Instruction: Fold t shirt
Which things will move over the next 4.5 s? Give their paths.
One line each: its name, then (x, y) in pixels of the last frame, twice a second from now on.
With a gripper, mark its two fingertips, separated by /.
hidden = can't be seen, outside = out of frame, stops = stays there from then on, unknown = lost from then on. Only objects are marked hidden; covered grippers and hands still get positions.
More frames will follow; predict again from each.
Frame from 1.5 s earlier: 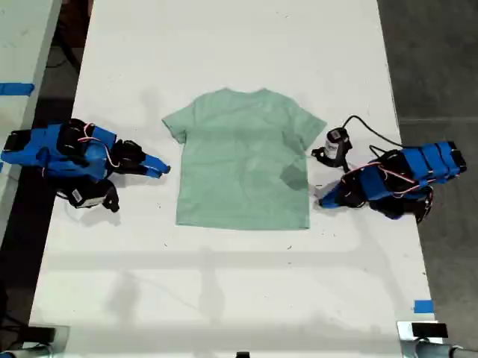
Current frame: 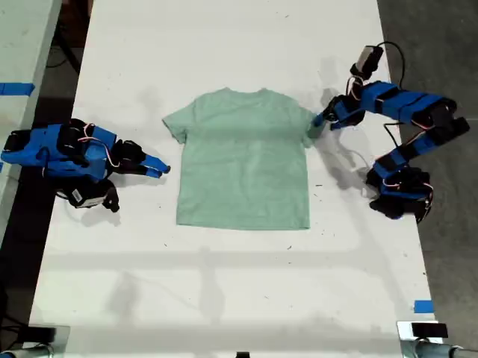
robot's right gripper: (334, 128)/(325, 124) (326, 111)/(326, 111) (265, 112)/(265, 111) (247, 120)/(233, 119) (304, 157)/(303, 157) (320, 168)/(318, 168) stops

